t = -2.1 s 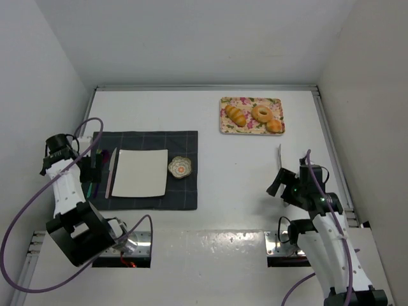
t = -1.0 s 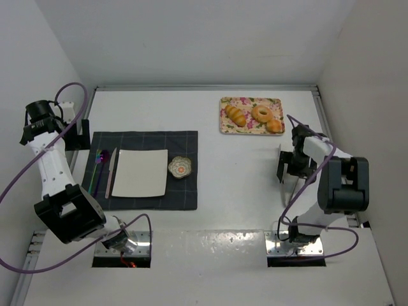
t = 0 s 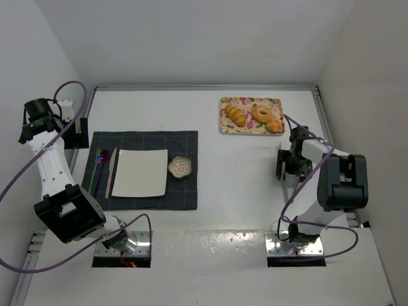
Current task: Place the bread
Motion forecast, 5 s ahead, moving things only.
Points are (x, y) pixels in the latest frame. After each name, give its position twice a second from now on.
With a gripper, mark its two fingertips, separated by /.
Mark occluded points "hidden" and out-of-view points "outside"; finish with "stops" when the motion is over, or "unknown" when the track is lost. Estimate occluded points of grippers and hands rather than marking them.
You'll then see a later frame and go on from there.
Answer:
metal tongs: (290, 174) (290, 171) (291, 166) (292, 148) (275, 143) (253, 123) (248, 122) (236, 117) (196, 129) (150, 162) (150, 162)
croissant: (235, 115) (235, 115) (235, 115) (235, 115) (235, 115) (235, 115) (235, 115) (220, 108) (176, 121) (129, 159) (129, 159)
robot's left gripper: (61, 146)/(87, 146) (59, 146)/(85, 146) (58, 146)/(85, 145) (56, 141)/(83, 141) (59, 143)/(86, 142) (59, 144)/(86, 144) (61, 154)/(88, 154) (70, 176)/(96, 175) (70, 180)/(95, 178) (68, 186)/(93, 184) (69, 185)/(94, 183)
robot's right gripper: (279, 179)/(298, 182) (278, 177)/(295, 181) (287, 177)/(297, 179) (288, 154)/(299, 156) (269, 144)/(280, 144) (250, 124)/(261, 120) (246, 127)/(255, 123) (246, 120)/(251, 117) (181, 130)/(185, 125) (154, 167)/(157, 160) (153, 166)/(157, 155)

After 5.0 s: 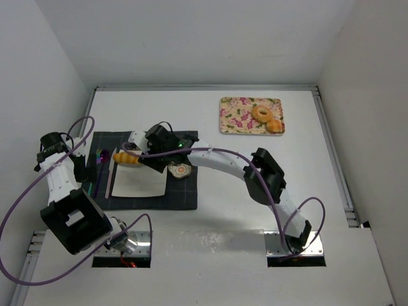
metal tongs: (150, 162) (210, 130) (259, 120) (275, 129) (279, 129) (258, 130) (194, 152) (176, 167) (197, 144) (240, 113) (260, 114)
small round bun: (274, 126) hidden hidden hidden hidden hidden (175, 140) (158, 161) (157, 164) stops
robot's right gripper: (153, 166)/(157, 155) (192, 129)/(201, 119) (272, 132)/(285, 129) (274, 140)/(286, 138) (275, 139)/(284, 139) (270, 125)/(277, 125) (186, 160)/(190, 156) (174, 174)/(181, 165) (174, 164)/(182, 154) (249, 114)/(260, 108) (259, 123)/(268, 117)

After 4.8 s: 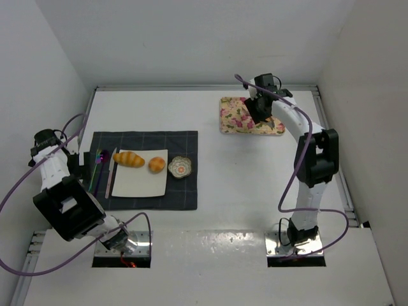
metal tongs: (259, 113) (262, 117) (264, 115) (267, 122) (268, 112) (234, 128) (177, 167) (161, 186) (154, 182) (233, 157) (283, 183)
bagel: hidden hidden hidden (262, 112) (261, 106) (221, 119) (153, 159) (139, 185) (136, 186) stops
robot's left gripper: (62, 185)/(88, 182) (63, 185)/(88, 183) (64, 186)/(89, 183) (64, 186)/(89, 183) (64, 186)/(89, 183) (65, 186)/(90, 183) (65, 185)/(90, 182) (64, 186)/(89, 183) (63, 187)/(88, 184) (61, 196)/(86, 193) (53, 210)/(80, 207)
robot's right gripper: (257, 120)/(267, 115) (261, 123)/(270, 118) (264, 124)/(273, 118) (267, 127)/(272, 125) (265, 122)/(269, 120) (234, 124)/(237, 121) (167, 179)/(169, 174) (158, 191)/(160, 187) (154, 189)/(158, 180) (221, 155)/(228, 151) (278, 188)/(286, 190)

